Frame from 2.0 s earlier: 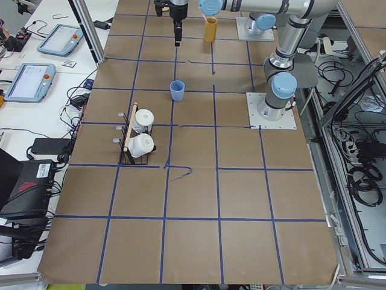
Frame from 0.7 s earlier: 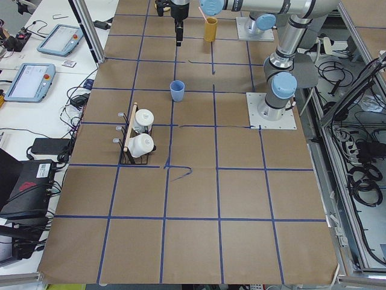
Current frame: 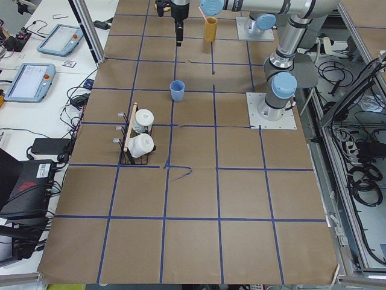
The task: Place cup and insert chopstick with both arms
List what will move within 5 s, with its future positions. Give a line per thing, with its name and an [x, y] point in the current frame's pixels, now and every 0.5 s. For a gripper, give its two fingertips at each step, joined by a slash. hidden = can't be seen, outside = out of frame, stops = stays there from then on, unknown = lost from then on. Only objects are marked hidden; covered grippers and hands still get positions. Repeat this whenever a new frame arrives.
light blue cup: [177, 91] [177, 91] [177, 91] [177, 91] [177, 91] [177, 90] [176, 82] [175, 74] [174, 66] [170, 55] [173, 55]
left gripper: [179, 47]/[179, 43] [179, 47]/[179, 43] [180, 47]/[180, 44] [182, 57]/[183, 54] [181, 75]/[181, 71] [179, 87]/[179, 83] [178, 79]/[178, 75] [176, 71]/[176, 68] [175, 63]/[175, 59] [171, 52]/[171, 49] [173, 52]/[173, 49]

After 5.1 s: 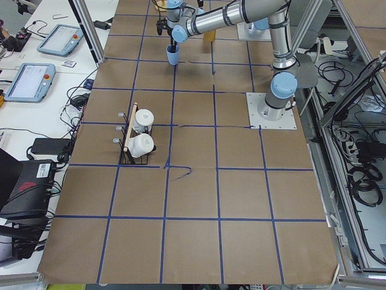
pink chopstick: hidden hidden hidden hidden [173, 21] [173, 25] [173, 30] [174, 34] [175, 37] [176, 41] [177, 42]
left gripper: [173, 52]/[173, 49] [173, 49]/[173, 46] [177, 47]/[177, 44] [183, 47]/[183, 43] [189, 47]/[189, 42] stops
right gripper: [201, 8]/[201, 7] outside outside outside [172, 10]/[172, 8] [172, 13]/[172, 11] [172, 18]/[172, 16] [173, 20]/[173, 18] [173, 20]/[173, 17] [174, 20]/[174, 17] outside

